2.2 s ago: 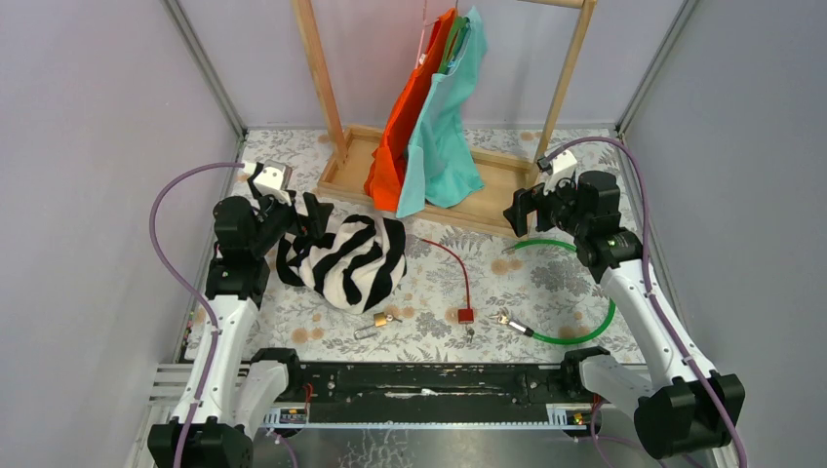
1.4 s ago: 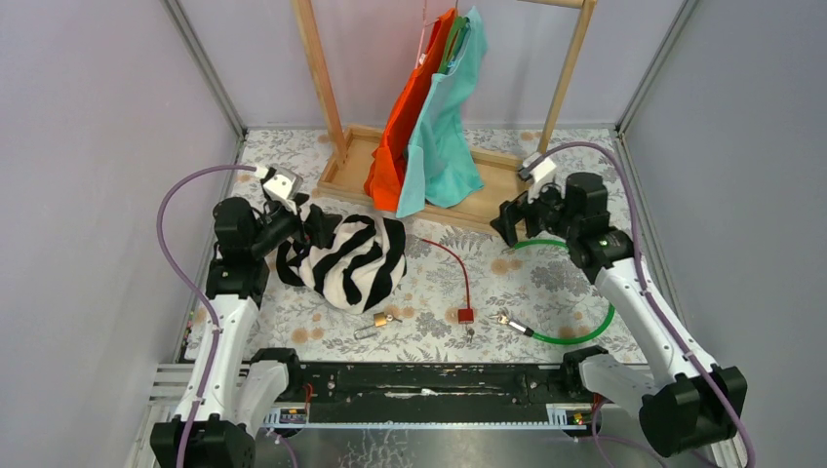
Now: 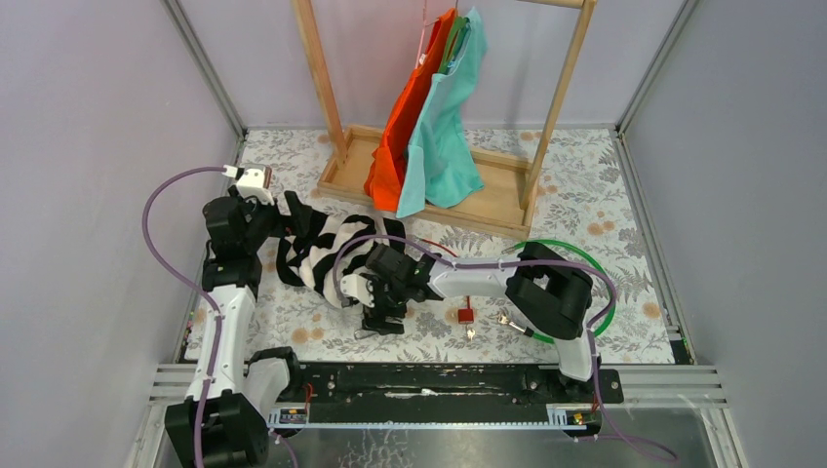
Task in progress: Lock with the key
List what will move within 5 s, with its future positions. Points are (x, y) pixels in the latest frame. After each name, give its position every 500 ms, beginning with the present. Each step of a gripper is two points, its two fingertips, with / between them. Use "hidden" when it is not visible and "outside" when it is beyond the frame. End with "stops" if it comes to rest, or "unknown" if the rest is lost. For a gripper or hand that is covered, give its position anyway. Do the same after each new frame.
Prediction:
brass padlock: (375, 325) (375, 325) (386, 326) (406, 276) (411, 276) (412, 278) (412, 277) (415, 273) (420, 267) stops
robot's left gripper: (276, 202)/(311, 205) (275, 201)/(309, 205) (285, 200)/(318, 209) (344, 217)/(361, 241) (393, 251)/(396, 278) (405, 276)/(405, 287) (404, 280)/(404, 287) (405, 280)/(405, 280) (414, 270)/(414, 270) stops
robot's right gripper: (382, 333)/(379, 303) (378, 327)/(376, 311) (392, 321)/(390, 310) (415, 272)/(416, 259) (419, 278)/(419, 266) (417, 282)/(417, 272) (419, 280)/(419, 269) (419, 279)/(420, 266) (432, 266)/(434, 241) (435, 273)/(435, 257) (434, 270)/(434, 265)

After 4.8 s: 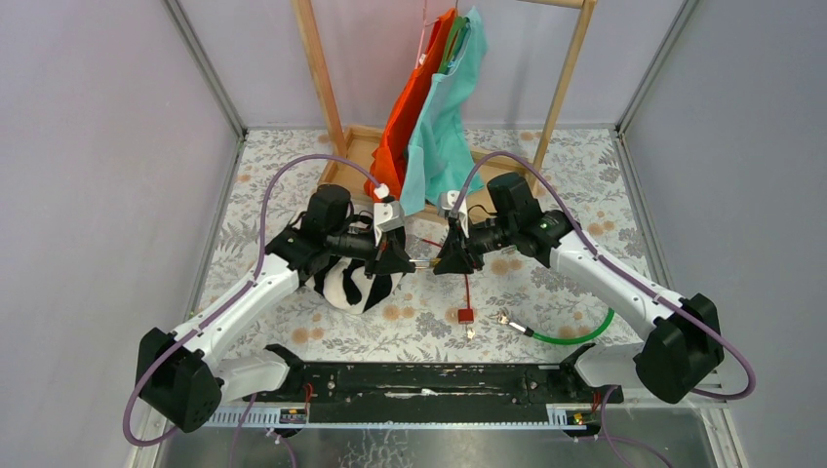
robot's left gripper: (418, 269)/(418, 269) (417, 269)/(417, 269) (417, 272)/(417, 272) (417, 275)/(417, 275) (413, 272)/(413, 272) (408, 267)/(408, 267) (407, 267)/(407, 267) (407, 268)/(407, 268) (406, 268)/(406, 268) (404, 266)/(404, 266) (400, 261)/(400, 261)
robot's right gripper: (434, 270)/(434, 264) (432, 271)/(431, 266) (428, 272)/(428, 268) (424, 276)/(424, 272) (420, 282)/(421, 259) (431, 273)/(431, 247) (431, 268)/(431, 260) (430, 265)/(430, 261) (432, 262)/(432, 258) stops

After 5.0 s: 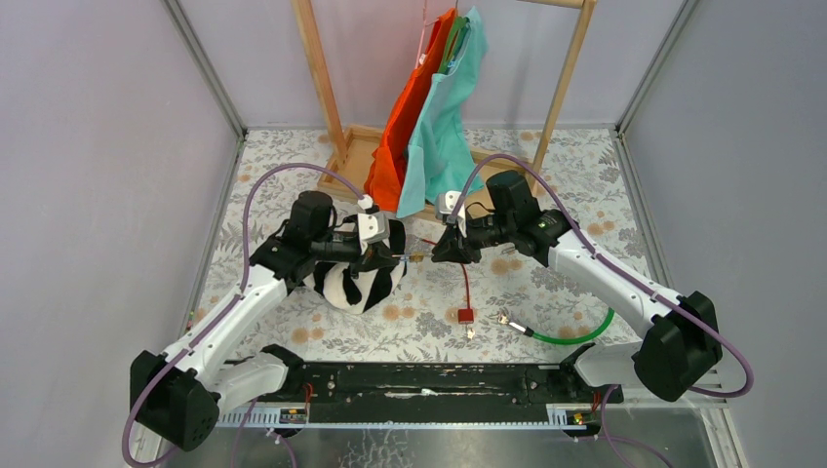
robot's right gripper: (434, 257)/(434, 252) (434, 255)/(434, 251) (449, 254)/(449, 254) (426, 268)/(427, 247) (414, 271)/(414, 264) (416, 267)/(416, 262) (419, 266)/(419, 261) (421, 262)/(421, 257) (423, 265)/(423, 260) (422, 268)/(422, 263) (425, 282)/(426, 259)

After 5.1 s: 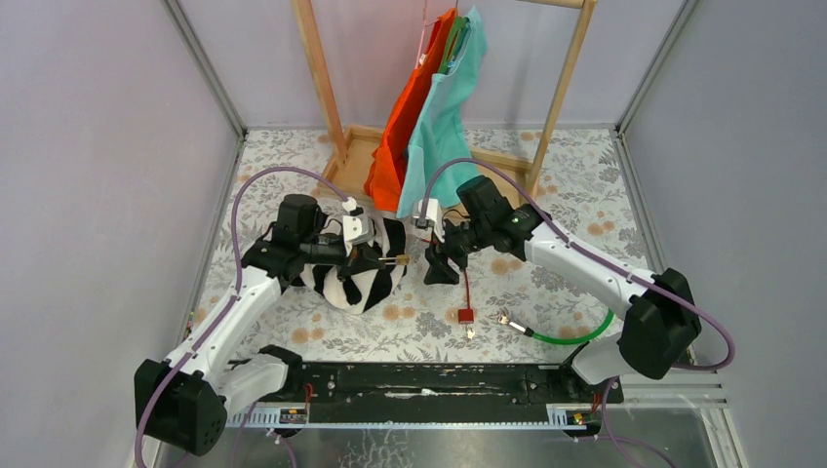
brass padlock: (395, 260) (396, 260) (397, 261) (396, 262) (395, 260) (395, 260) (397, 262) (396, 263) (391, 263) (378, 261) (366, 259)
robot's left gripper: (387, 264)/(387, 264) (387, 265)/(387, 265) (387, 266)/(387, 266) (386, 268)/(386, 268) (385, 265)/(385, 265) (387, 265)/(387, 265) (388, 267)/(388, 267) (388, 267)/(388, 267) (384, 265)/(384, 265) (364, 261)/(364, 261) (360, 264)/(360, 264)
robot's right gripper: (425, 281)/(427, 258) (414, 264)/(414, 252) (413, 266)/(413, 262) (416, 263)/(417, 259) (422, 260)/(422, 257) (426, 273)/(428, 250) (412, 279)/(413, 264) (411, 268)/(411, 268) (437, 270)/(437, 270) (415, 318)/(415, 316) (415, 329)/(418, 307)

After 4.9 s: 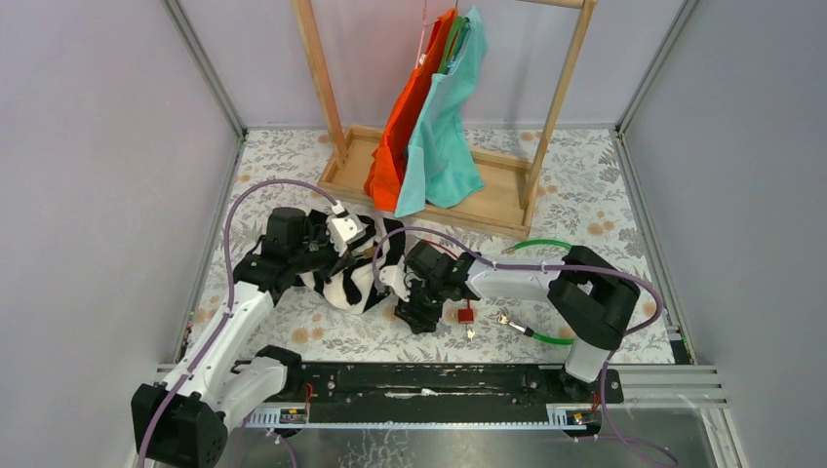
brass padlock: (364, 256) (387, 281) (412, 304) (411, 294) (401, 296) stops
red cable lock: (457, 282) (457, 282) (457, 282) (457, 282) (457, 282) (459, 280) (464, 275) (471, 269) (469, 265) (466, 256) (465, 240)
robot's left gripper: (358, 260)/(358, 260) (381, 287)/(381, 287) (408, 303)/(408, 303) (405, 294)/(405, 297) (396, 286)/(399, 309) (380, 278)/(382, 308) (379, 274)/(381, 304) (378, 271)/(381, 301) (378, 270)/(380, 301) (389, 256)/(392, 287) (401, 247)/(404, 277)
robot's right gripper: (414, 331)/(417, 314) (442, 282)/(450, 257) (474, 279)/(488, 256) (473, 286)/(486, 263) (470, 307)/(482, 282) (460, 321)/(476, 293) (468, 310)/(483, 284) (483, 304)/(496, 286) (495, 303)/(504, 290) (499, 281)/(505, 271) (509, 259)/(515, 248)

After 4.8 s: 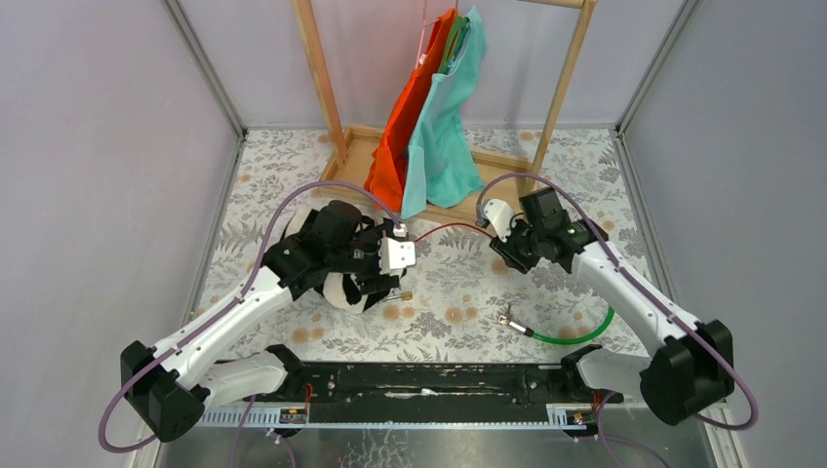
red cable lock: (469, 238) (457, 244) (448, 248) (446, 248) (440, 250) (439, 224) (435, 209) (433, 212) stops
robot's left gripper: (397, 251)/(399, 283) (400, 242)/(408, 264) (389, 253)/(396, 263) (392, 259)/(397, 268) (395, 266)/(396, 266) (427, 229)/(427, 229) (452, 204)/(452, 204) (450, 204)/(450, 204) stops
robot's right gripper: (508, 262)/(514, 251) (494, 264)/(497, 251) (482, 265)/(484, 252) (480, 266)/(482, 254) (481, 268)/(482, 256) (455, 254)/(457, 243) (430, 238)/(431, 228) (431, 247)/(431, 237) stops

